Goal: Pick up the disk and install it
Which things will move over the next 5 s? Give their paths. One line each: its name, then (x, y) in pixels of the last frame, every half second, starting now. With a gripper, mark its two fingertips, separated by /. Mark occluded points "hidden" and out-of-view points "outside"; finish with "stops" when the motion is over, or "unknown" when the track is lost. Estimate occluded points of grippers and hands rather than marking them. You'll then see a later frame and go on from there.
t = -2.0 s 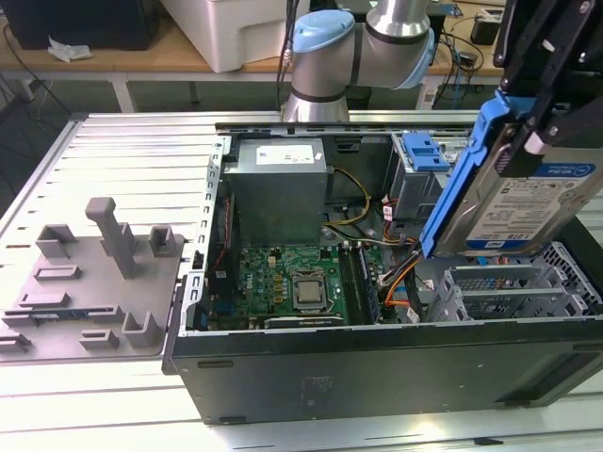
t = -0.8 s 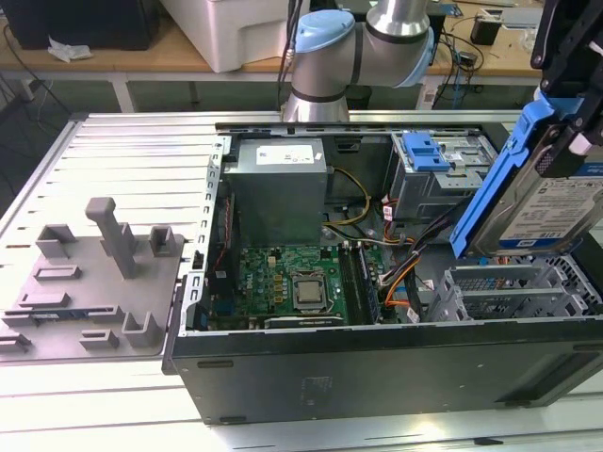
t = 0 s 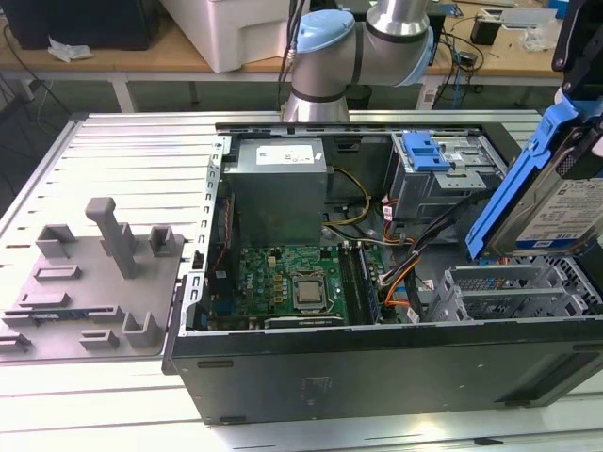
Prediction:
hard disk in blue caddy: (577, 190) (575, 190) (573, 189) (573, 191) (573, 193) (572, 195) (571, 199) (570, 201) (568, 202) stops
gripper: (551, 146)/(571, 173) (551, 146)/(570, 173) (548, 145)/(566, 171) (547, 148)/(565, 174) (546, 150)/(565, 176) (546, 154)/(564, 179) (546, 157)/(564, 183) (545, 160)/(563, 186) (543, 163)/(561, 189) stops

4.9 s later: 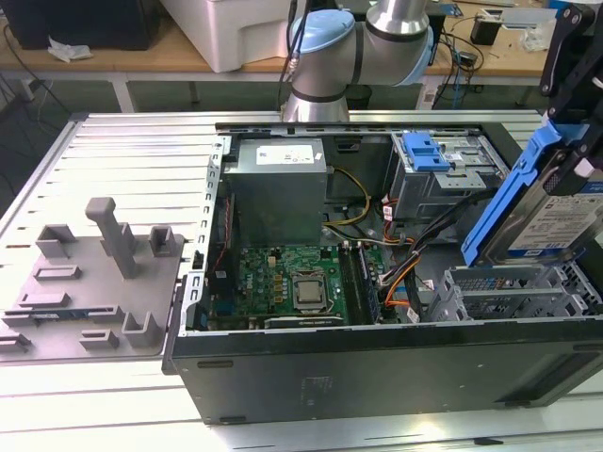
hard disk in blue caddy: (564, 203) (563, 205) (561, 206) (558, 209) (556, 211) (554, 213) (553, 215) (552, 217) stops
gripper: (540, 164)/(557, 189) (539, 165)/(556, 191) (536, 167)/(553, 193) (534, 170)/(550, 196) (532, 173)/(549, 198) (531, 175)/(547, 201) (530, 177)/(546, 203) (529, 179)/(545, 205) (528, 181)/(544, 206) stops

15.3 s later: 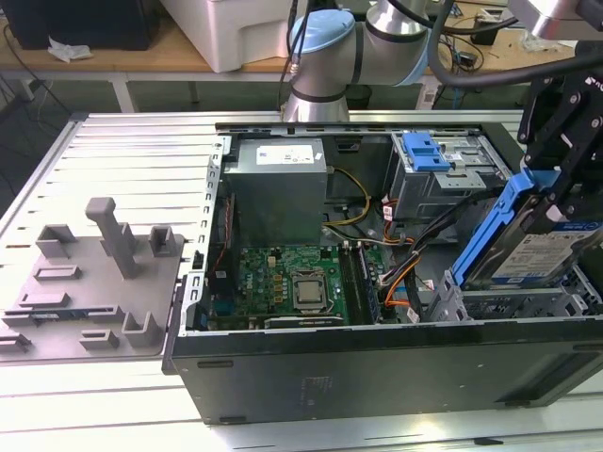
hard disk in blue caddy: (541, 237) (539, 240) (538, 241) (536, 243) (534, 246) (532, 249) (531, 251) (529, 253) (527, 255) (518, 266) (497, 292)
gripper: (520, 203)/(534, 228) (519, 205)/(532, 230) (517, 208)/(531, 233) (516, 210)/(529, 235) (514, 213)/(527, 238) (512, 216)/(525, 241) (510, 219)/(523, 244) (509, 221)/(522, 246) (508, 223)/(521, 248) stops

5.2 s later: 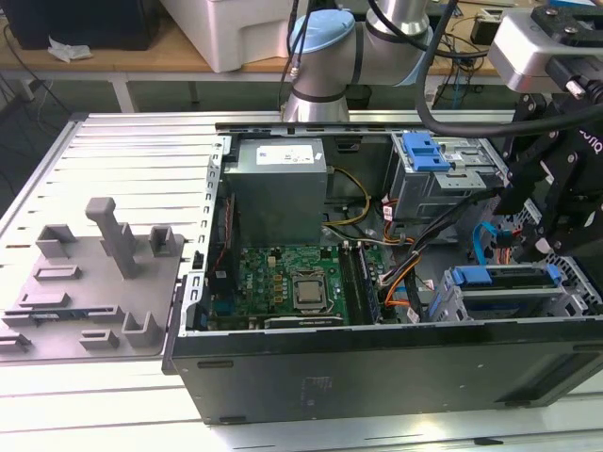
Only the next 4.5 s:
gripper: (505, 220)/(522, 254) (504, 215)/(526, 258) (504, 215)/(525, 258) (504, 215)/(525, 258) (504, 215)/(525, 257) (500, 208)/(521, 249) (508, 209)/(529, 249) (512, 204)/(533, 243) (516, 204)/(538, 241) (520, 202)/(543, 238)

